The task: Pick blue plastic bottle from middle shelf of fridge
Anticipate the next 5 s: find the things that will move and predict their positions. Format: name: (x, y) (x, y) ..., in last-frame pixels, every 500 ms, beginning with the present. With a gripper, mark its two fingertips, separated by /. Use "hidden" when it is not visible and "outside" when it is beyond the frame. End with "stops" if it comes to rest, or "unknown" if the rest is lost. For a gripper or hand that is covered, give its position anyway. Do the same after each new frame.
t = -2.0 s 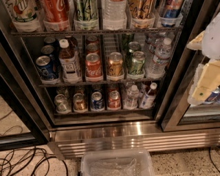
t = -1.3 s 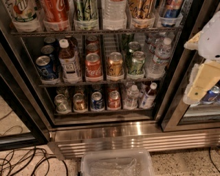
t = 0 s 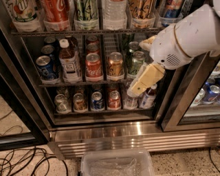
robot gripper with yellow fingers: (130, 95)/(140, 44) (126, 94)/(138, 44) (110, 97)/(128, 49) (86, 101)/(113, 57) (77, 100)/(108, 57) (70, 99)/(104, 57) (55, 102)/(96, 63) (37, 107)/(86, 73) (29, 110)/(84, 79) (27, 110)/(84, 81) (27, 108)/(85, 80)

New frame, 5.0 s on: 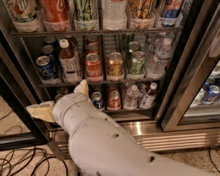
robot gripper with yellow fingers: (27, 108)/(85, 80) (25, 107)/(82, 81) (24, 108)/(78, 83) (24, 104)/(78, 82) (27, 101)/(81, 80) (27, 99)/(81, 79) (29, 96)/(83, 78) (29, 93)/(82, 76) (30, 89)/(79, 72) (36, 82)/(78, 68) (42, 77)/(80, 66)

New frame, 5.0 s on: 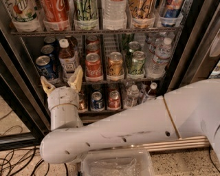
iced tea bottle with white cap: (69, 62) (69, 62) (69, 62) (69, 62) (68, 62) (66, 62) (66, 62) (61, 61) (54, 58) (59, 53) (58, 56)
iced tea bottle with white cap: (73, 53) (73, 53) (73, 53) (73, 53) (73, 53) (73, 53) (73, 53) (73, 54) (72, 57) hidden hidden
robot gripper with yellow fingers: (42, 77)/(80, 66) (45, 76)/(80, 66) (49, 74)/(78, 67) (54, 64)/(79, 59) (55, 62)/(78, 57) (56, 61)/(76, 57) (56, 62)/(75, 56) (50, 59)/(72, 54) (42, 57)/(65, 50) (46, 53)/(71, 49) (44, 57)/(71, 52)

